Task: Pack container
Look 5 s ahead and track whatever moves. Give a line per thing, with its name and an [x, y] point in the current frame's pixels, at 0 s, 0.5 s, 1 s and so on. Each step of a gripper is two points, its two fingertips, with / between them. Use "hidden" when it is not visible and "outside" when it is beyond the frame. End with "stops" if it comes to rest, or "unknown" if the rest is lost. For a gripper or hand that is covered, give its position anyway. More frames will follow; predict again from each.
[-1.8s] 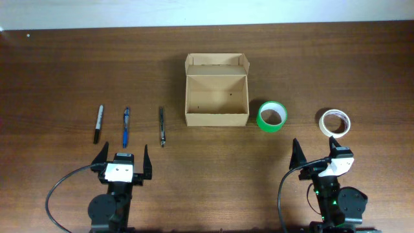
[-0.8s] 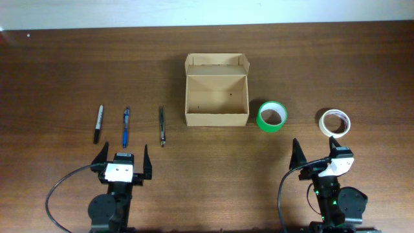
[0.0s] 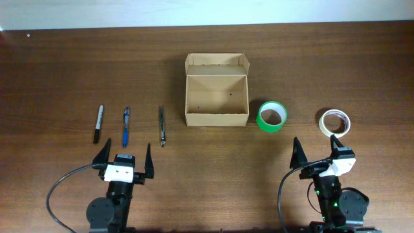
robot's left gripper: [112, 140]/[148, 145] [116, 127]/[156, 142] [119, 86]/[161, 109] [125, 74]/[163, 93] [113, 27]/[155, 42] [108, 17]/[152, 33] [109, 24]/[152, 39] [109, 28]/[152, 42] [110, 28]/[153, 43] [114, 30]/[155, 44] [114, 30]/[155, 44]
robot's right gripper: [298, 139]/[331, 136] [288, 153]/[318, 142] [304, 193]/[342, 178] [310, 135]/[348, 131] [280, 70]/[314, 63] [267, 47]/[300, 33] [301, 68]/[339, 66] [278, 96]/[310, 94] [259, 113]/[289, 109] [279, 121]/[311, 118] [274, 122]/[304, 123]

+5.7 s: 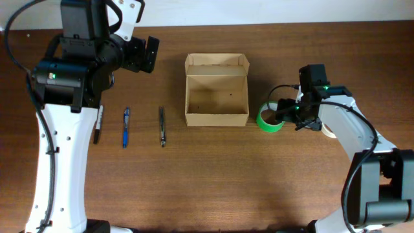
green tape roll: [272, 116] [272, 122] [274, 127] [257, 110] [239, 92] [232, 96] [226, 102] stops
robot's right gripper: [279, 118]/[304, 123] [278, 129]/[301, 128] [289, 127]/[289, 127] [298, 110]/[298, 110] [255, 75]/[255, 75] [245, 93]/[245, 93] [236, 97]/[254, 90] [289, 44]/[320, 42] [357, 104]/[391, 120] [336, 129]/[367, 143] [330, 126]/[357, 136]

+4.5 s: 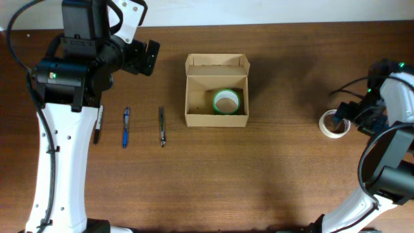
white tape roll: [334, 123] [334, 123] [334, 123] [332, 124] [328, 125] [325, 127] [279, 91] [236, 93] [213, 102] [214, 95] [224, 97]
robot's right gripper: [336, 129]/[367, 143] [330, 126]/[357, 136] [332, 120]/[358, 131] [332, 128]/[350, 136] [340, 132]/[342, 133] [336, 134]/[336, 134] [314, 71]/[315, 71] [248, 93]/[248, 93] [222, 101]/[222, 101] [226, 89]/[226, 89] [240, 95]/[240, 95]

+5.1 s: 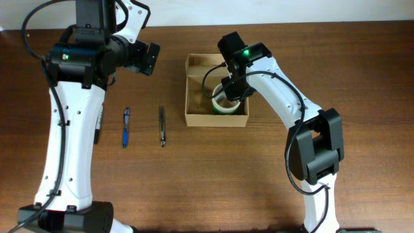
robot's left gripper: [118, 38]/[154, 53] [118, 37]/[155, 53] [112, 40]/[148, 52] [88, 80]/[122, 83] [85, 98]/[118, 101] [82, 95]/[116, 100] [80, 83]/[114, 88] [75, 56]/[107, 68] [72, 71]/[99, 80] [80, 115]/[111, 121] [88, 126]/[117, 129]
robot's right gripper: [239, 95]/[241, 95] [231, 99]/[250, 93] [245, 44]/[285, 34] [308, 23]/[354, 23] outside outside [372, 99]/outside [351, 148]/[403, 155] [353, 142]/[405, 149] [349, 132]/[400, 139] [341, 133]/[392, 137]

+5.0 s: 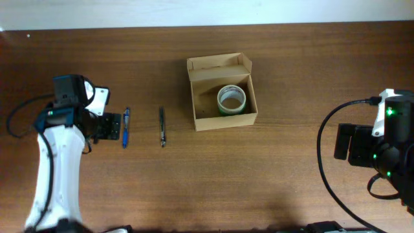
robot's left gripper: [88, 126]/[117, 129] [78, 134]/[105, 132] [76, 128]/[102, 131] [84, 131]/[105, 133] [84, 130]/[104, 130] [87, 131]/[106, 131] [93, 129]/[102, 129] [95, 134]/[104, 133] [97, 140]/[105, 140] [95, 138]/[103, 137] [94, 136]/[102, 135]
robot's right gripper: [341, 133]/[392, 137] [341, 133]/[392, 137] [341, 139]/[391, 143] stops

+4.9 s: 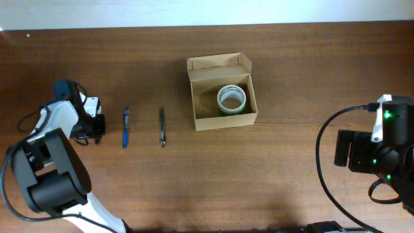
robot's left gripper: [94, 136]/[102, 136] [94, 131]/[100, 130] [96, 130]/[98, 130] [96, 131]/[98, 131] [97, 134]/[98, 134] [118, 91]/[120, 91] [181, 81]/[182, 81] [214, 90]/[214, 91] [229, 91]/[230, 92] [225, 98]/[225, 99] [222, 100]/[222, 101]
robot's right gripper: [341, 141]/[392, 145] [341, 142]/[392, 145] [341, 142]/[392, 145] [341, 142]/[392, 145] [341, 141]/[391, 144] [341, 138]/[392, 141] [373, 127]/outside [371, 125]/outside stops

